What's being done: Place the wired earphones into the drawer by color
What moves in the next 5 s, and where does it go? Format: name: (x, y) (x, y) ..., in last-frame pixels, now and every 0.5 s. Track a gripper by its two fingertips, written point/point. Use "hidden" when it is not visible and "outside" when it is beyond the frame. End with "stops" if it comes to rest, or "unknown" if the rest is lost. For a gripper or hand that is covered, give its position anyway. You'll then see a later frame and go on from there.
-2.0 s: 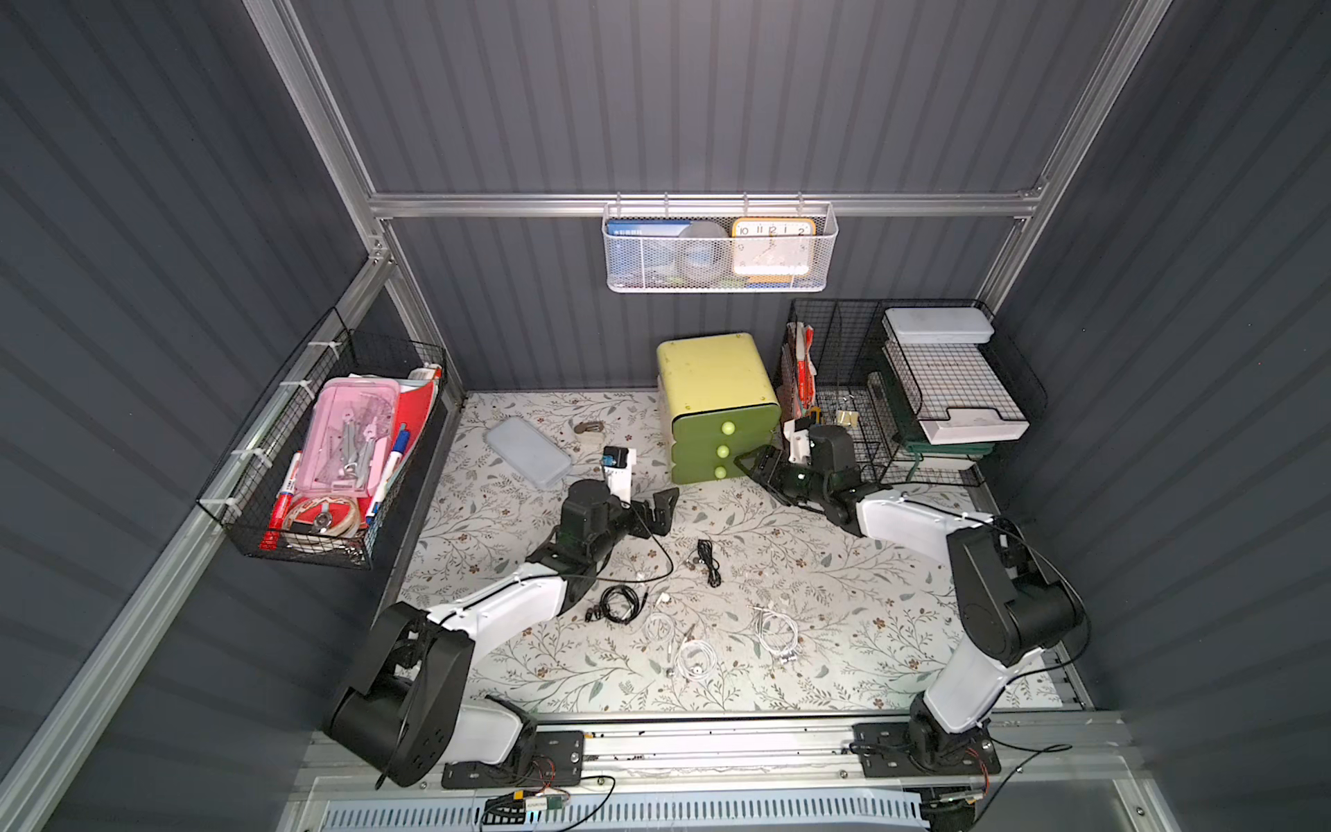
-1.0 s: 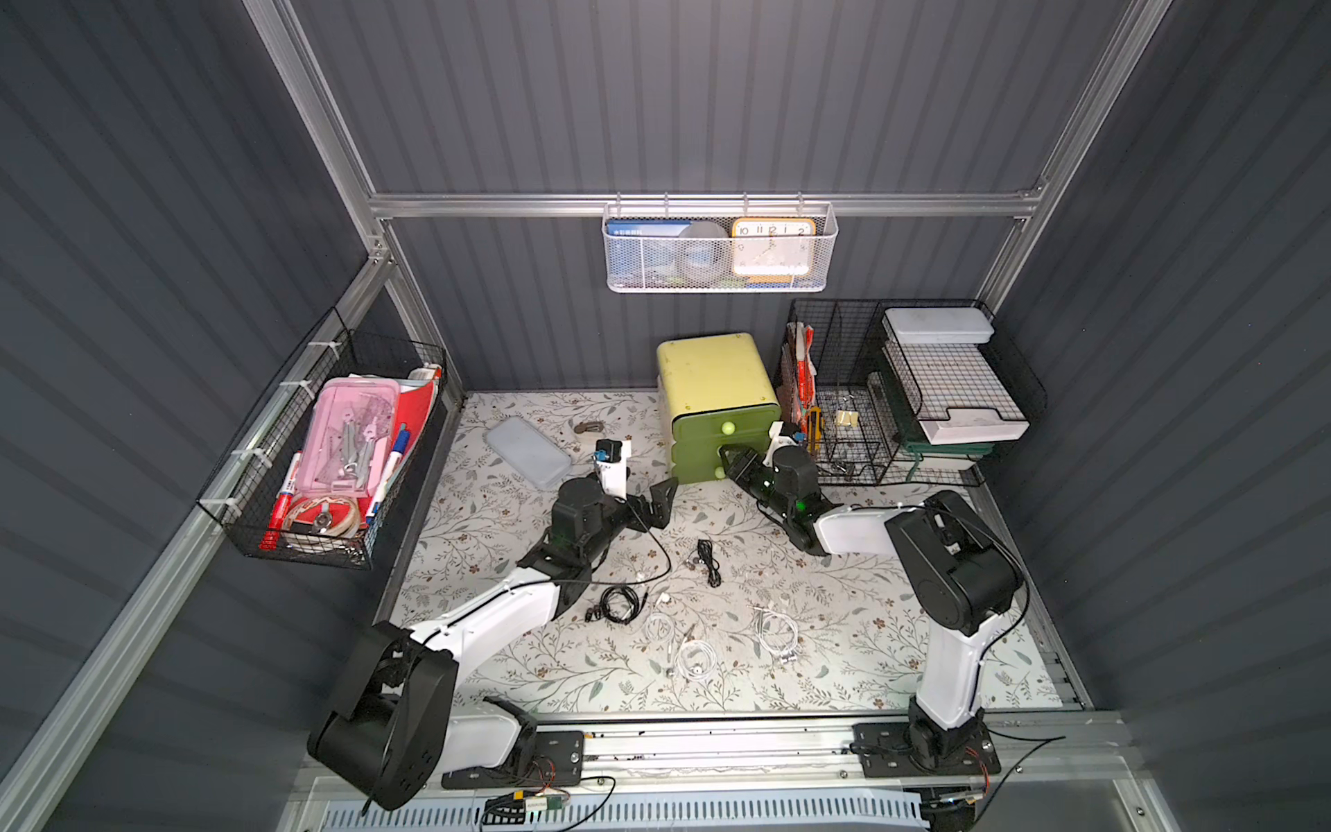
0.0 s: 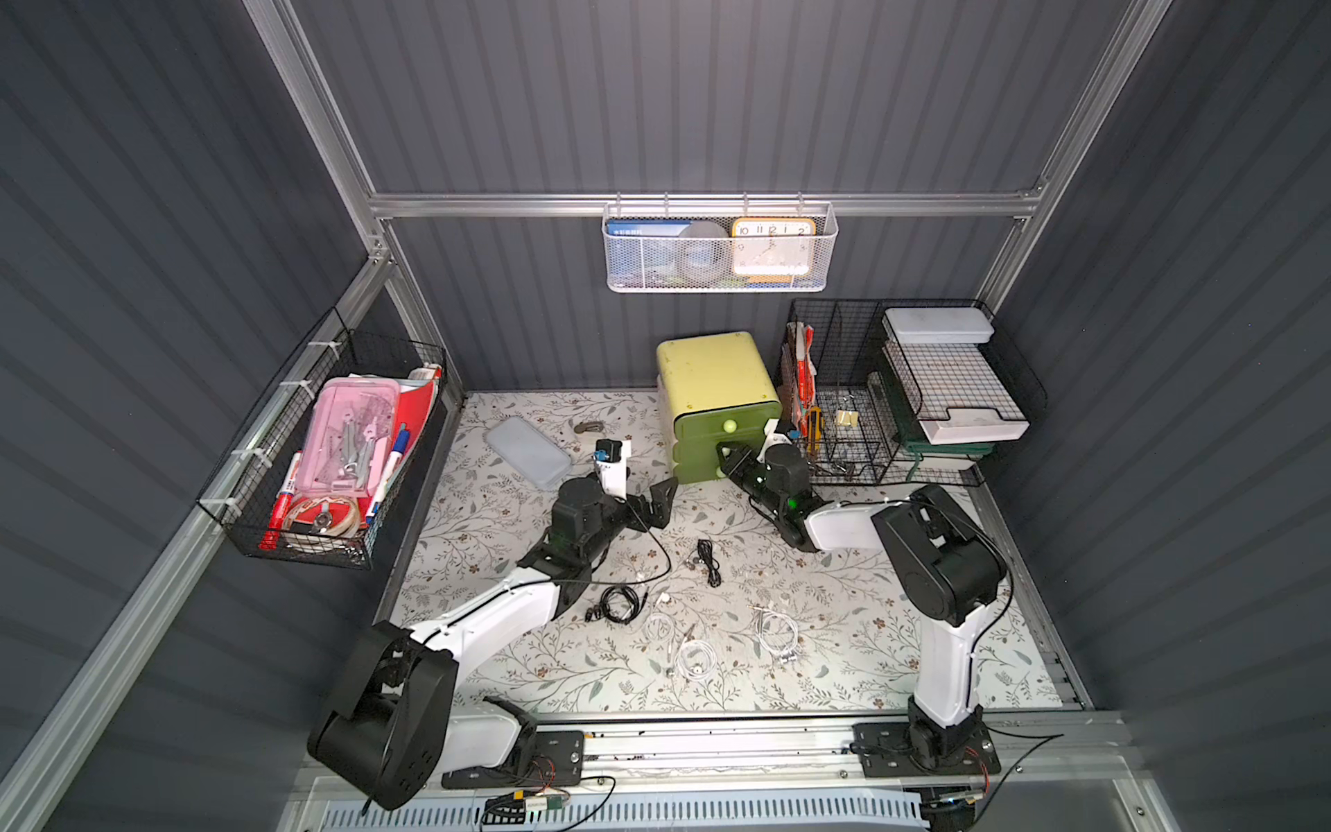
green drawer: (720, 428) (720, 428) (720, 428) (720, 429) (721, 430) (721, 432) (723, 439) (725, 451) (727, 462) stops
robot's left gripper: (630, 469)/(675, 481) (629, 469)/(674, 480) (629, 469)/(673, 480) (643, 431)/(689, 441) (651, 429)/(695, 435) stops
robot's right gripper: (717, 445)/(726, 452) (718, 445)/(725, 451) (719, 446)/(725, 451) (718, 447)/(725, 452) (718, 447)/(725, 452) (718, 447)/(725, 452) (721, 457)/(727, 462) (725, 472)/(731, 476) (726, 487)/(733, 491) (728, 499)/(735, 503) (726, 501)/(743, 511)

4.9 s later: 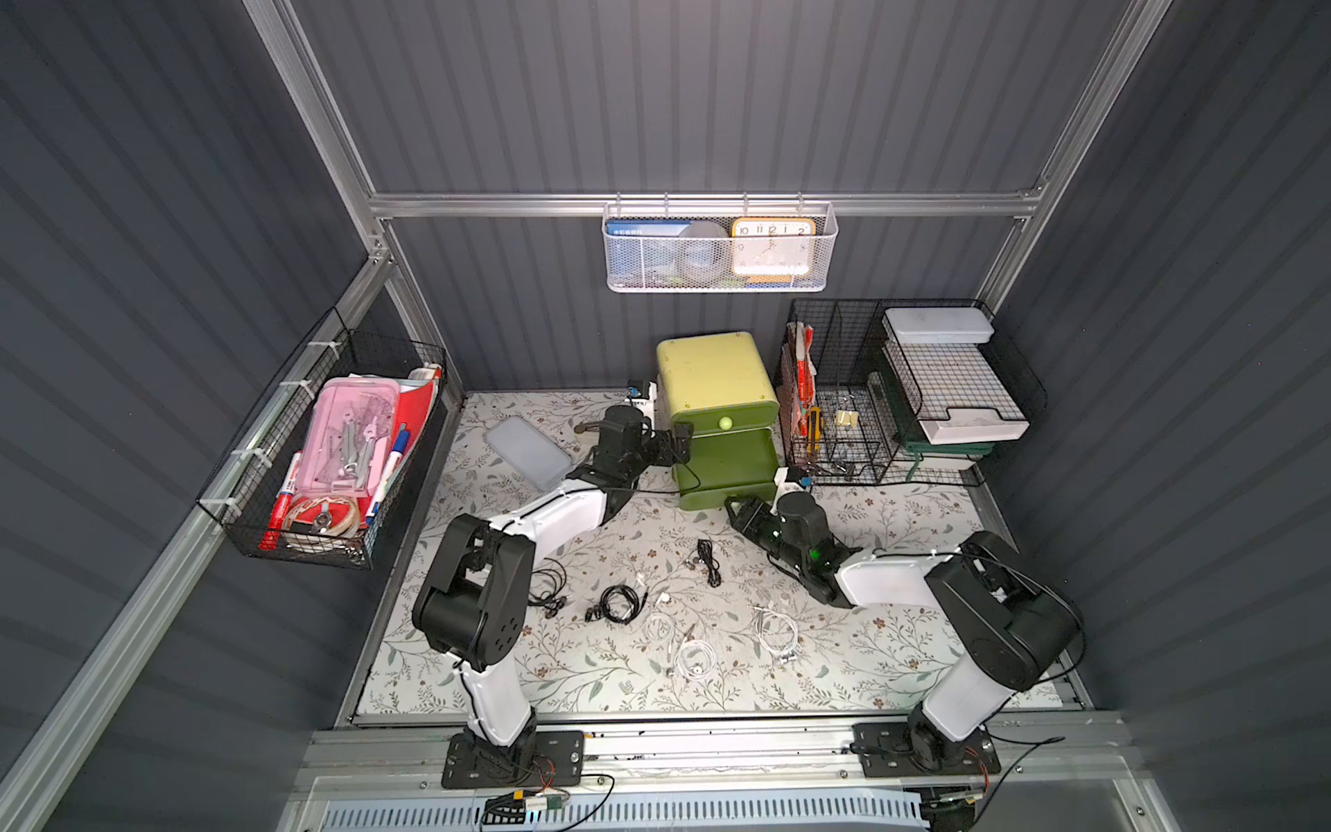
bundled black earphones: (707, 562) (707, 562) (707, 562) (707, 562) (707, 562) (707, 562) (707, 562) (707, 562) (706, 560) (705, 550) (705, 525)
robot's left gripper: (646, 423)/(690, 427) (637, 425)/(683, 430) (615, 477)/(661, 485) (604, 510)/(650, 519) stops
robot's right gripper: (726, 501)/(740, 509) (731, 508)/(760, 519) (736, 542)/(775, 547) (709, 577)/(746, 572) (696, 573)/(727, 566) (701, 578)/(726, 572) (699, 576)/(719, 571) (707, 577)/(716, 574) (709, 576)/(714, 574) (710, 562)/(715, 561) (712, 546)/(717, 545)

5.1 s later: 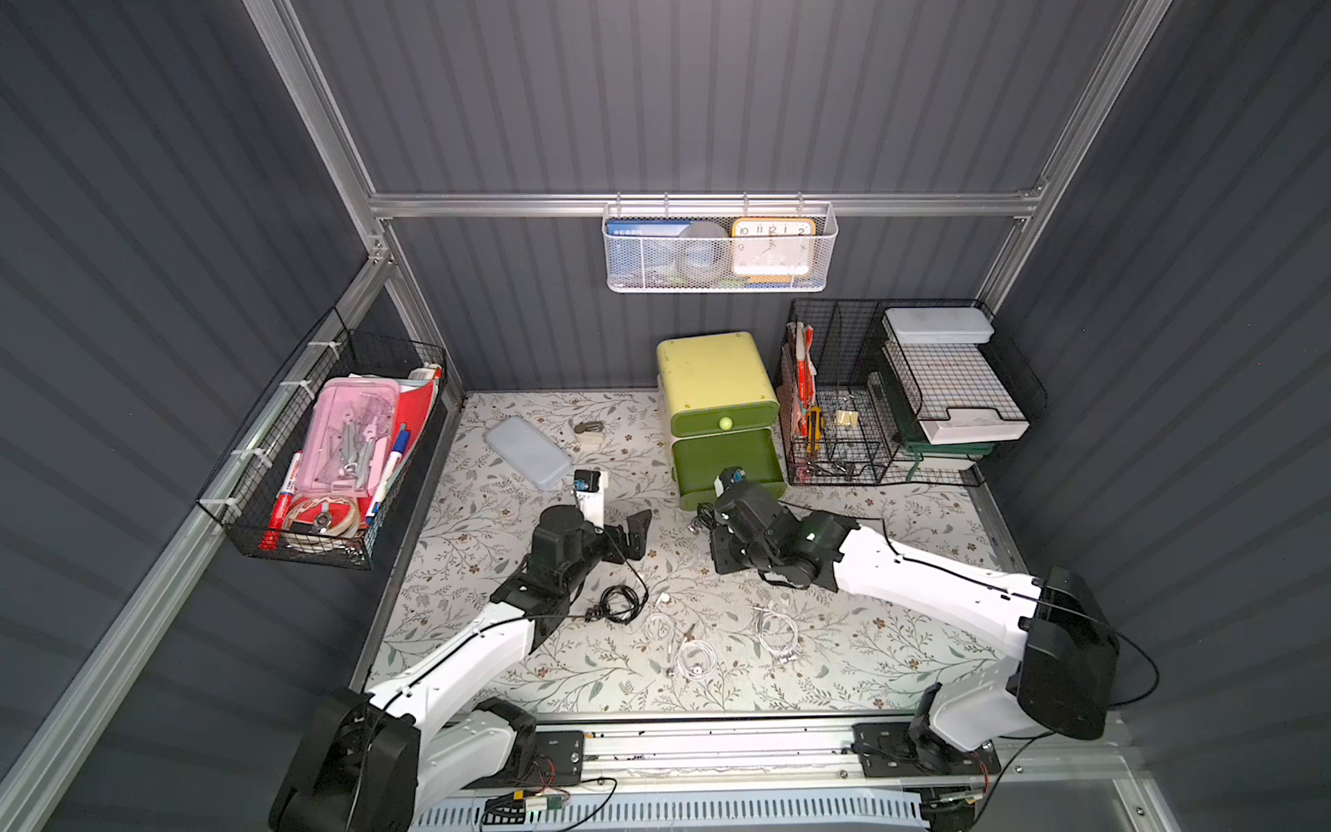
bundled black earphones: (705, 518) (707, 468) (701, 463) (700, 472) stops
robot's left gripper: (600, 504)/(647, 513) (599, 502)/(646, 510) (595, 499)/(643, 508) (590, 501)/(639, 507) (565, 517)/(614, 503) (538, 554)/(581, 519) (511, 573)/(551, 534) (507, 588)/(548, 550) (507, 599)/(539, 565) (509, 606)/(533, 581) (513, 602)/(526, 589)
robot's right gripper: (714, 541)/(719, 539) (719, 487)/(723, 487) (710, 474)/(714, 473) (696, 469)/(714, 466) (738, 468)/(780, 465) (766, 482)/(807, 480) (771, 489)/(812, 486) stops

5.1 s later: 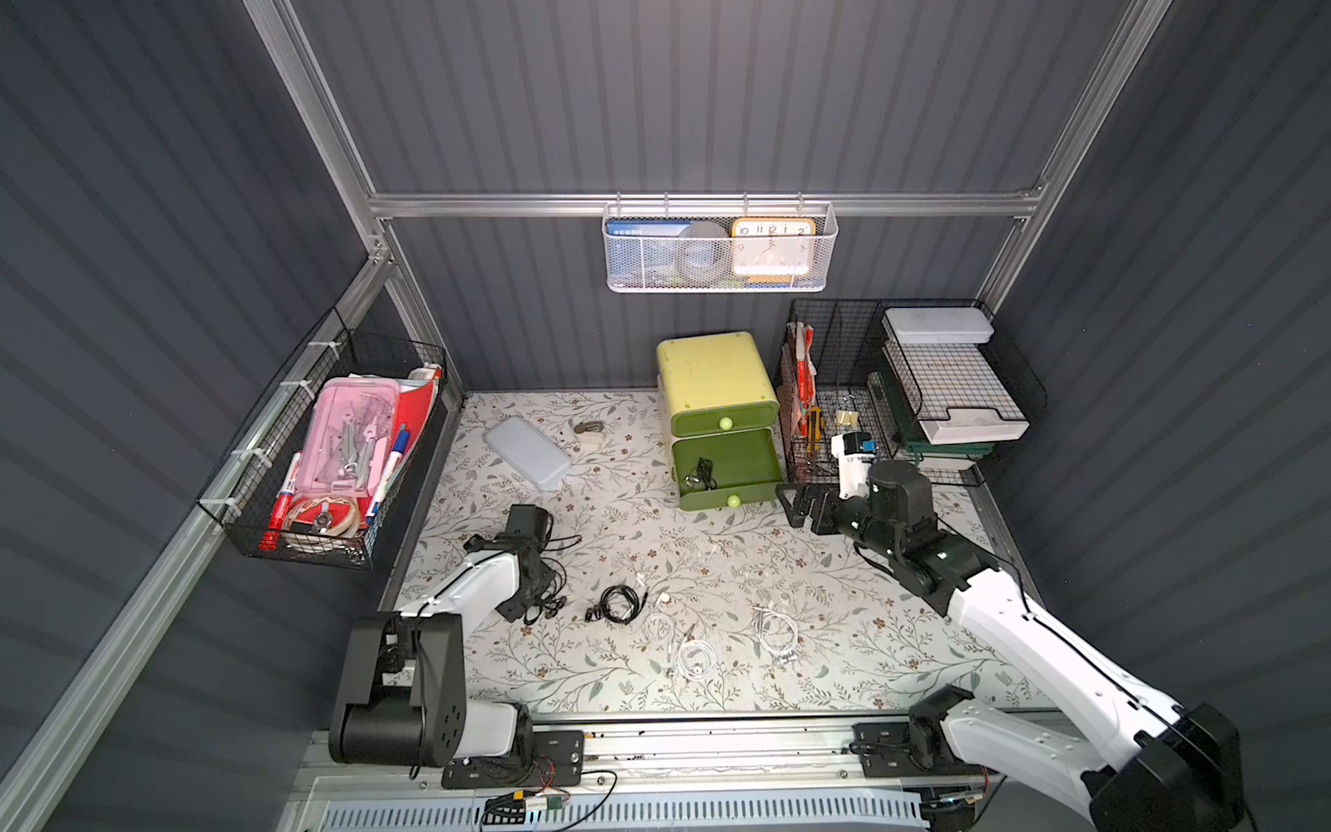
loosely looped black earphones: (545, 587) (548, 584) (549, 560) (552, 509) (581, 473) (651, 453) (705, 447) (726, 445) (723, 456) (715, 464) (707, 469)
robot's left gripper: (513, 601)/(525, 589) (517, 596)/(519, 594) (514, 565)/(516, 562) (516, 507)/(519, 506) (546, 463)/(549, 462) (623, 437)/(626, 437) (688, 433)/(691, 433) (699, 431)/(702, 430) (702, 445)/(705, 445) (700, 456)/(710, 455) (670, 450)/(720, 443)
robot's right gripper: (778, 488)/(820, 486) (778, 488)/(821, 485) (779, 488)/(821, 485) (780, 489)/(823, 487) (782, 488)/(824, 487) (790, 485)/(833, 484) stops

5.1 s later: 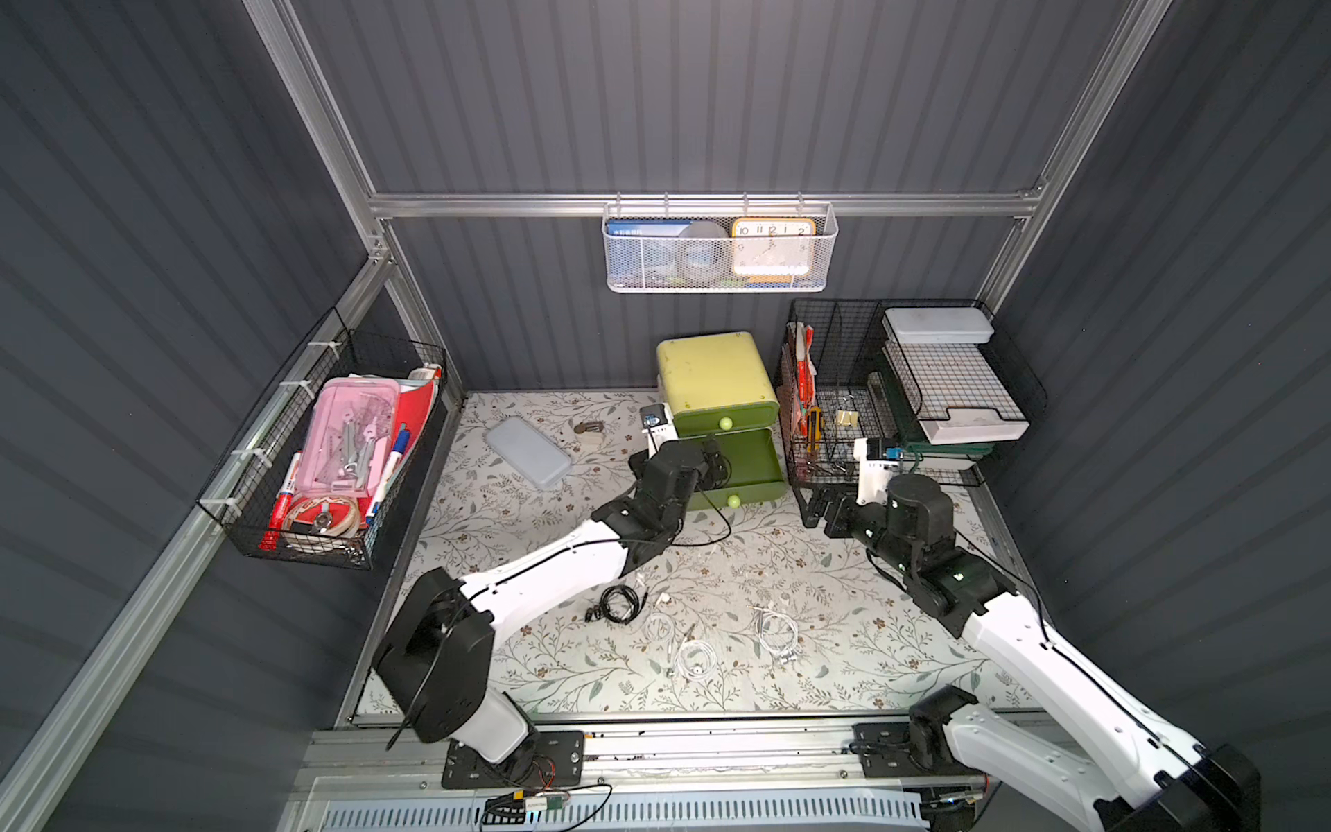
coiled black earphones: (616, 605) (616, 605) (616, 605) (616, 605) hidden hidden hidden hidden hidden hidden (653, 499)
robot's left gripper: (661, 445)/(713, 436) (615, 490)/(669, 477) (615, 529)/(666, 511) (609, 586)/(658, 566) (599, 611)/(638, 583) (597, 624)/(623, 600) (603, 618)/(618, 603) (608, 613)/(611, 610) (603, 601)/(605, 599) (601, 559)/(603, 558) (637, 502)/(639, 501)
robot's right gripper: (795, 484)/(838, 483) (756, 504)/(789, 500) (738, 519)/(768, 519) (745, 516)/(776, 514) (748, 513)/(781, 510) (749, 512)/(782, 510) (749, 512)/(782, 510) (749, 512)/(782, 510) (750, 510)/(783, 508) (757, 510)/(792, 507) (763, 507)/(799, 504)

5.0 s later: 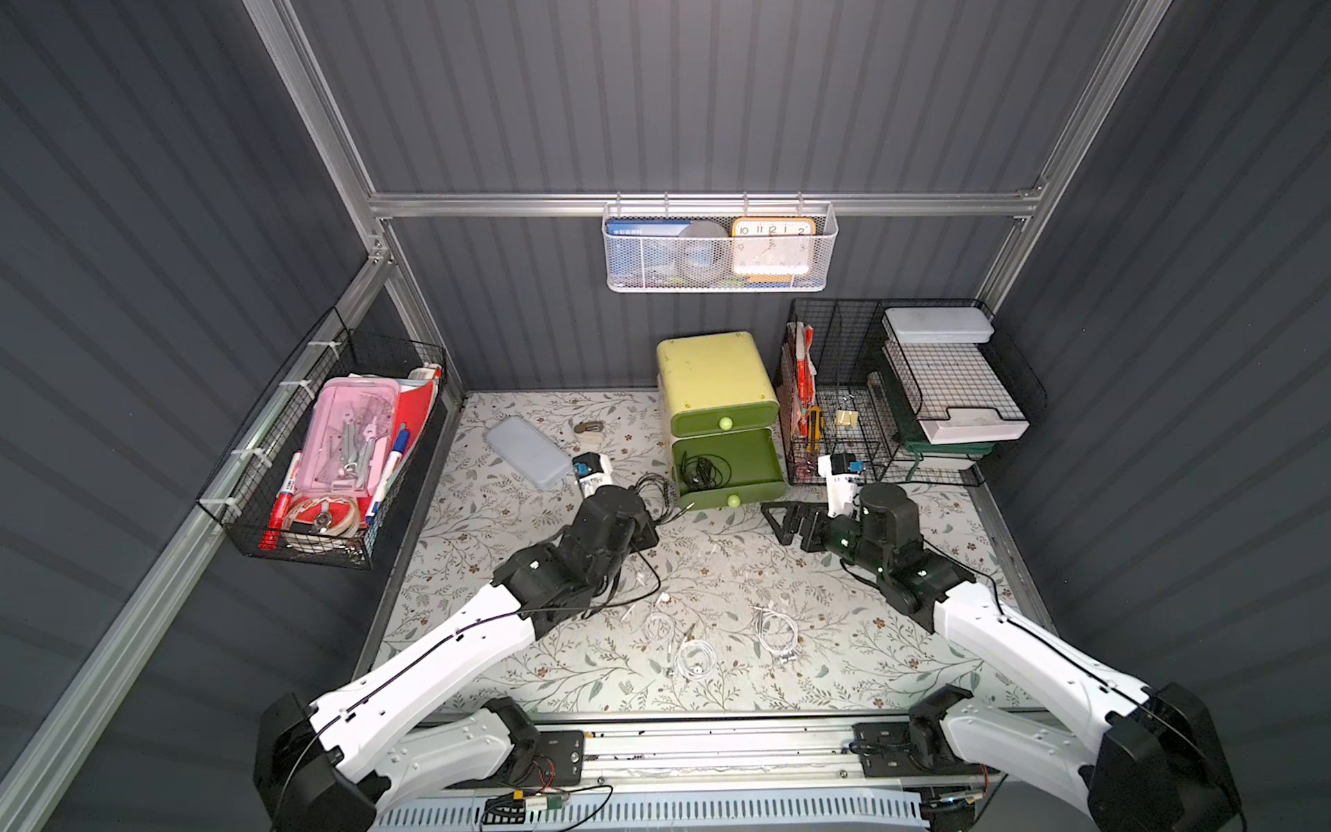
coiled black earphones: (653, 499) (688, 474) (714, 458) (714, 463) stops
robot's left gripper: (637, 502)/(639, 501) (682, 464)/(684, 464) (696, 456)/(698, 456) (704, 458)/(705, 457) (692, 463)/(725, 455) (662, 458)/(714, 451) (653, 485)/(704, 500) (649, 503)/(697, 530) (636, 497)/(686, 523) stops
robot's right gripper: (763, 507)/(799, 504) (773, 505)/(811, 502) (782, 501)/(822, 500) (786, 499)/(826, 498) (786, 499)/(826, 499) (758, 511)/(792, 507) (718, 522)/(750, 519) (715, 516)/(748, 513) (722, 502)/(746, 499) stops

